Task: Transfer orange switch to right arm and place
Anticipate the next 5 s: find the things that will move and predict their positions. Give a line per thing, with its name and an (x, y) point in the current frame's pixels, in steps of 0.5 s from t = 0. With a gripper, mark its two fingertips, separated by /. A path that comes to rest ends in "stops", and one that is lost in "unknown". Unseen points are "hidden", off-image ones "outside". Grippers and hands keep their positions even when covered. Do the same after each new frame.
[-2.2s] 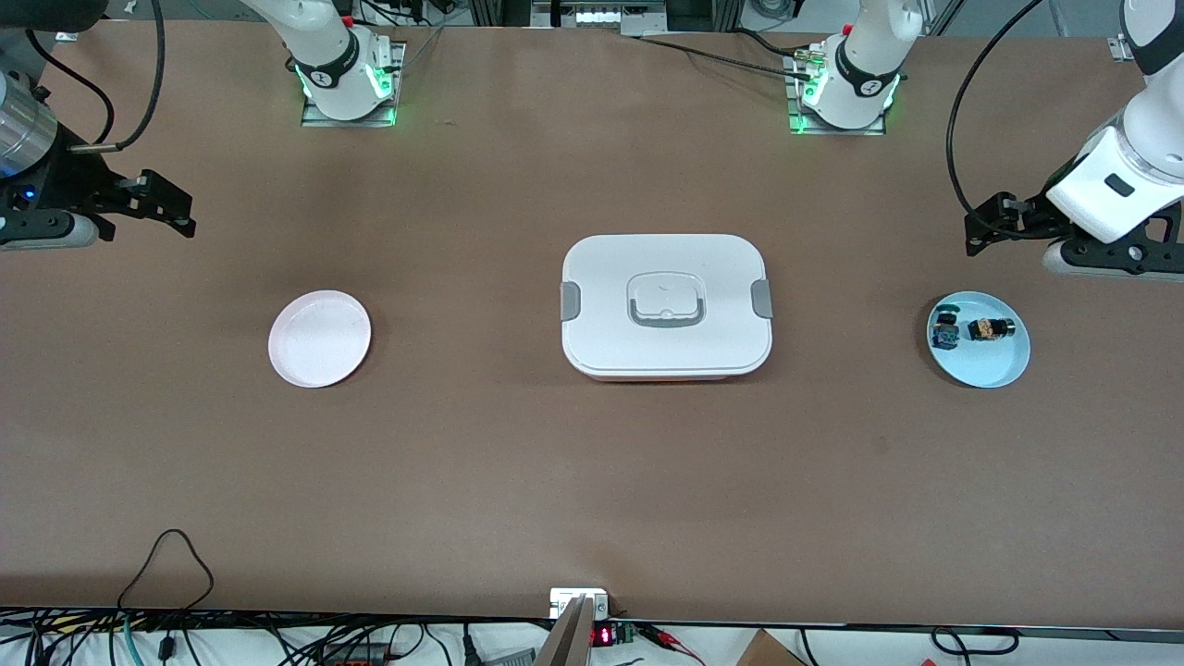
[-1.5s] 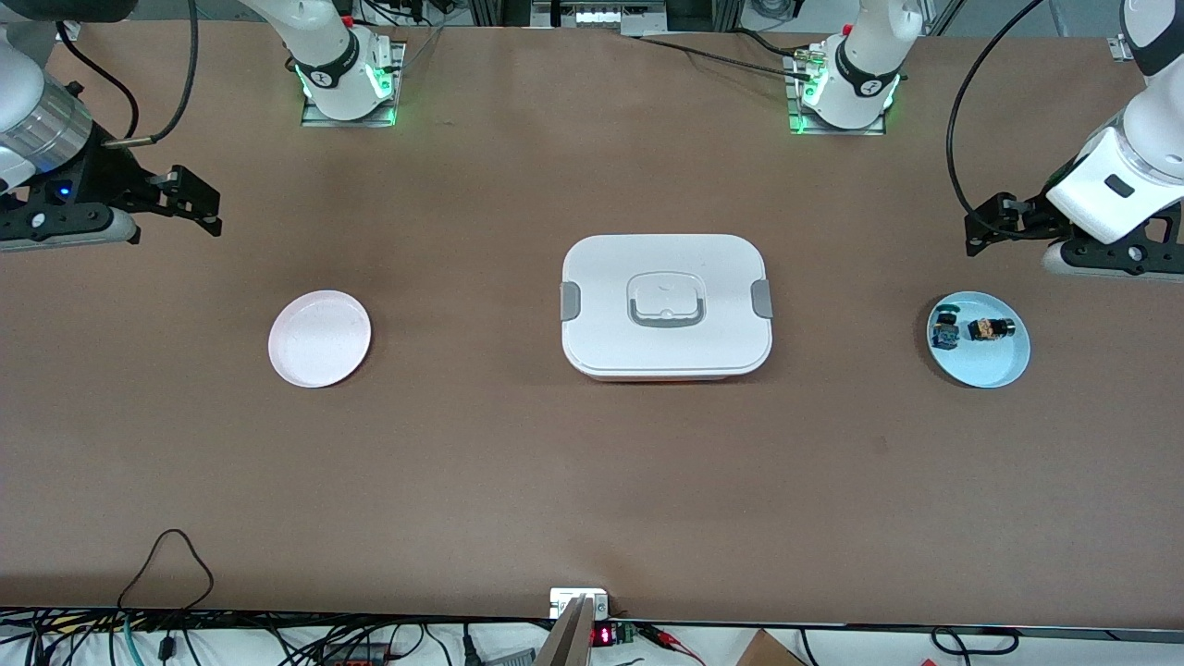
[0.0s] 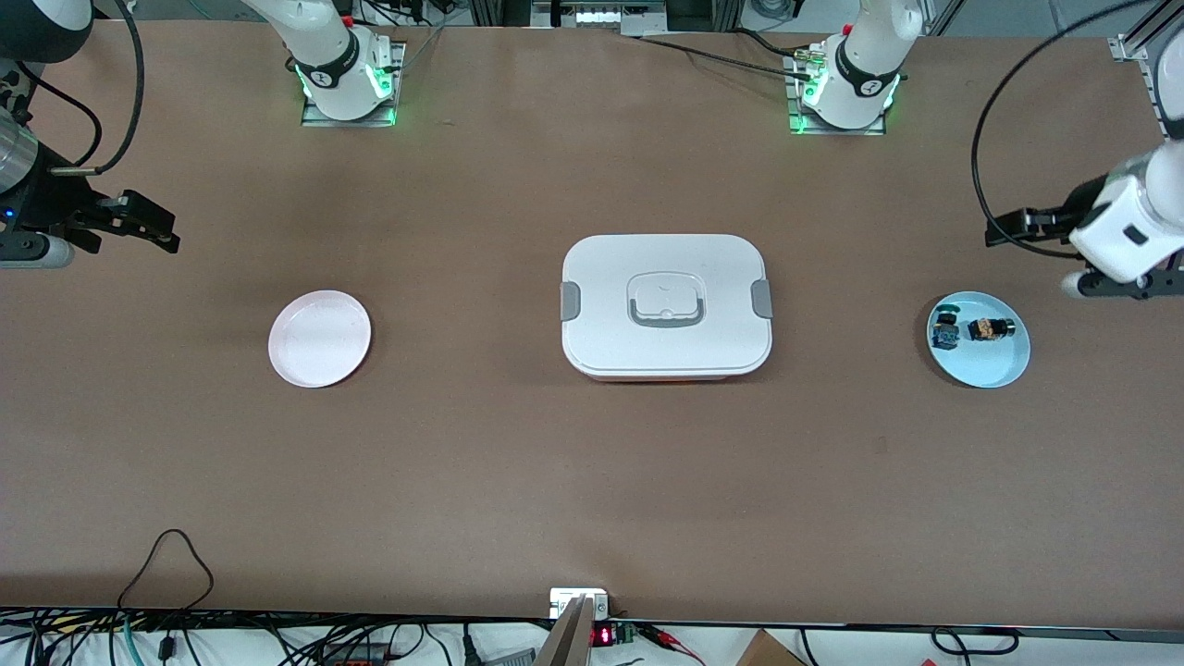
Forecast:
orange and black switch: (992, 329) (992, 329) (992, 329) (992, 329) (992, 329) (992, 329) (991, 328) (991, 323) (987, 307) (955, 282) (874, 273)
robot's left gripper: (989, 240)/(1058, 238) (1011, 284)/(1073, 275) (997, 323)/(1052, 314) (999, 334)/(1052, 330) (977, 335)/(1026, 331) (971, 335)/(1019, 331) (971, 333)/(1015, 330) (974, 332)/(1010, 331) (986, 313)/(1025, 316) (934, 284)/(966, 304) (878, 261)/(888, 299)
robot's right gripper: (100, 247)/(173, 247) (100, 247)/(172, 248) (104, 248)/(177, 248) (101, 248)/(174, 249) (100, 248)/(172, 249) (101, 248)/(173, 249) (100, 249)/(171, 250) (96, 251)/(168, 252) (74, 252)/(146, 256) (65, 244)/(138, 248) (65, 241)/(137, 246)

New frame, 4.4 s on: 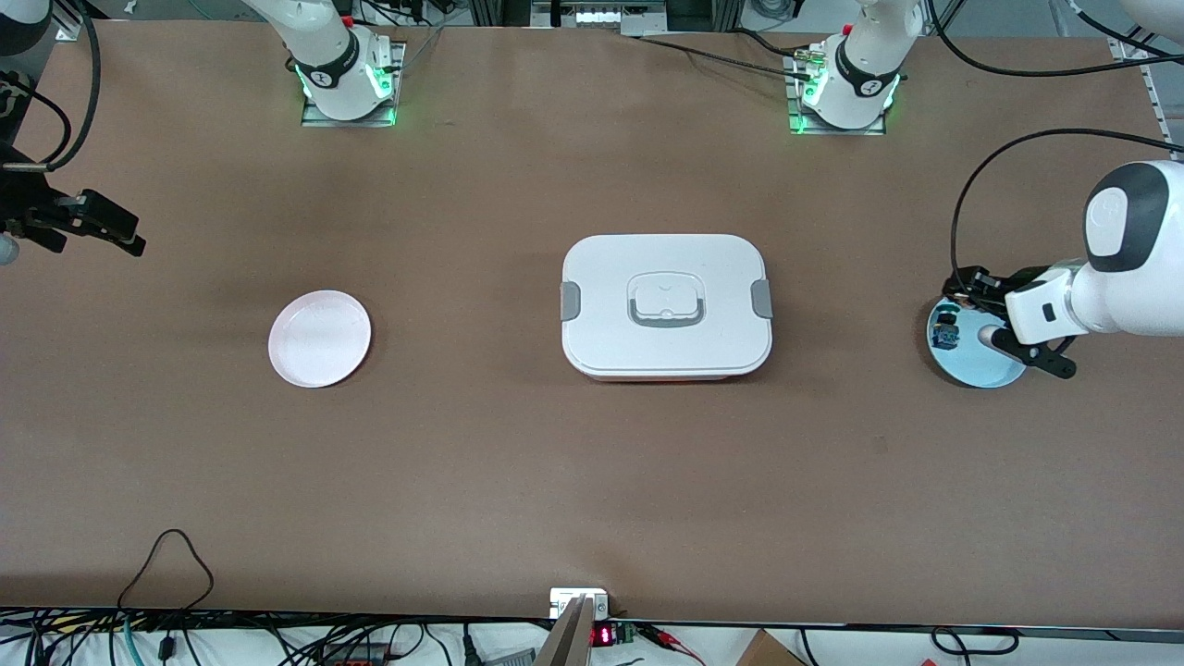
orange and black switch: (964, 283) (884, 274) (803, 266) (713, 261) (632, 259) (599, 256) (590, 252) (576, 249) (561, 243) (546, 235) (542, 236)
robot's left gripper: (943, 286)/(978, 305) (883, 263)/(895, 298) (811, 238)/(806, 288) (710, 232)/(705, 287) (610, 226)/(610, 282) (594, 233)/(595, 287) (586, 226)/(586, 280) (569, 220)/(569, 274) (562, 218)/(563, 272) (532, 202)/(532, 255) (534, 206)/(535, 258)
robot's right gripper: (65, 246)/(138, 250) (64, 241)/(137, 246) (155, 237)/(216, 231) (289, 234)/(324, 214) (395, 225)/(394, 211) (458, 228)/(455, 209) (503, 238)/(497, 218) (550, 232)/(545, 215) (555, 233)/(551, 217) (562, 254)/(556, 242) (559, 254)/(554, 248)

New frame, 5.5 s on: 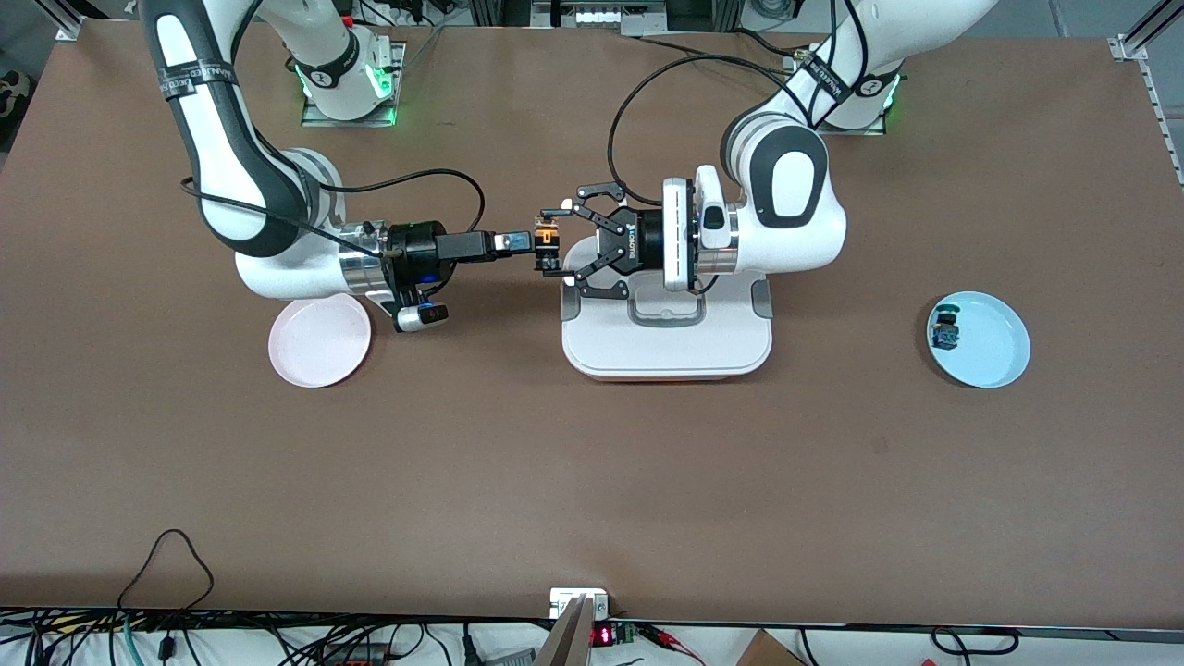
orange and black switch: (548, 246) (548, 250) (548, 250) (547, 250) (545, 252) (541, 253) (502, 265) (427, 276) (366, 269) (327, 269) (284, 302)
robot's left gripper: (540, 219)/(543, 272) (541, 223)/(543, 275) (541, 223)/(543, 275) (540, 224)/(543, 277) (546, 219)/(550, 287) (559, 227)/(564, 297) (607, 226)/(606, 297) (645, 225)/(650, 290) (718, 224)/(735, 281) (796, 219)/(838, 265) (874, 200)/(938, 230)
robot's right gripper: (542, 243)/(535, 240) (548, 236)/(541, 231) (557, 232)/(553, 228) (558, 233)/(556, 231) (556, 235)/(555, 233) (555, 236)/(553, 235) (520, 249)/(517, 248) (437, 263)/(432, 261) (373, 257)/(377, 252) (318, 259)/(328, 246) (254, 301)/(267, 282)

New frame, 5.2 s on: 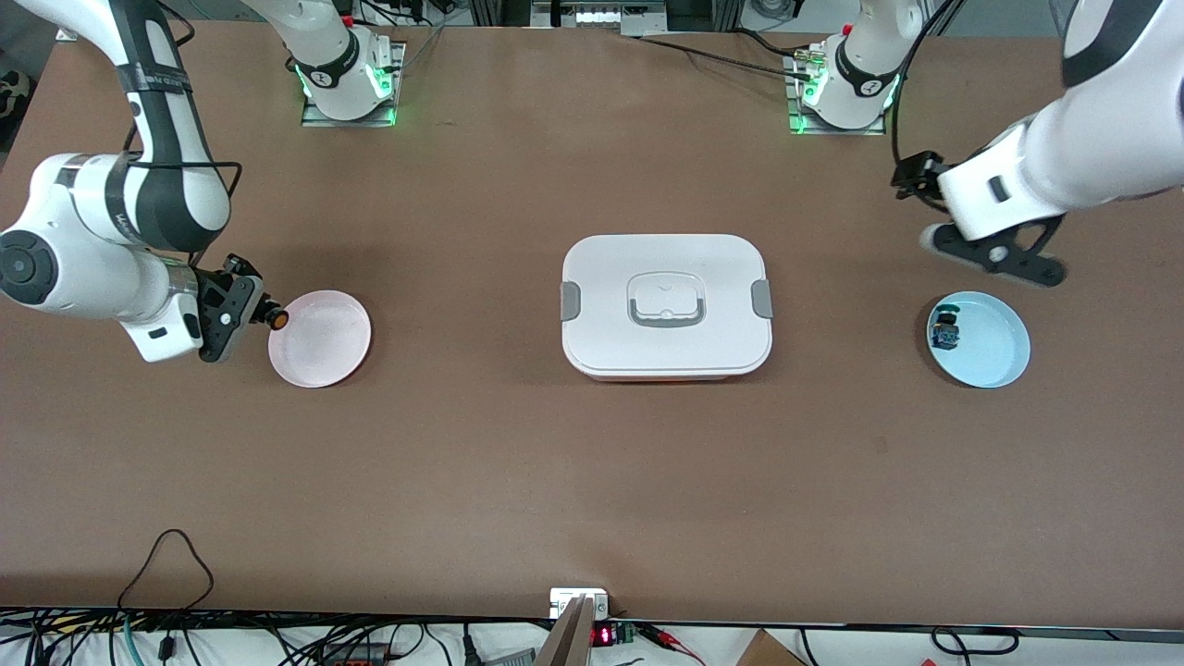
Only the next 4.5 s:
orange and black switch: (270, 313) (287, 322) (305, 323) (317, 327) stops
robot's left gripper: (902, 192)/(972, 215) (973, 221)/(1050, 217) (984, 247)/(1057, 251) (983, 243)/(1055, 248) (983, 234)/(1056, 239) stops
robot's right gripper: (250, 317)/(262, 296) (272, 340)/(276, 318) (289, 336)/(293, 315) (305, 340)/(308, 321) (301, 351)/(307, 315) (263, 371)/(274, 321) (212, 357)/(247, 303) (200, 327)/(258, 298) (150, 279)/(218, 266) (84, 249)/(156, 252)

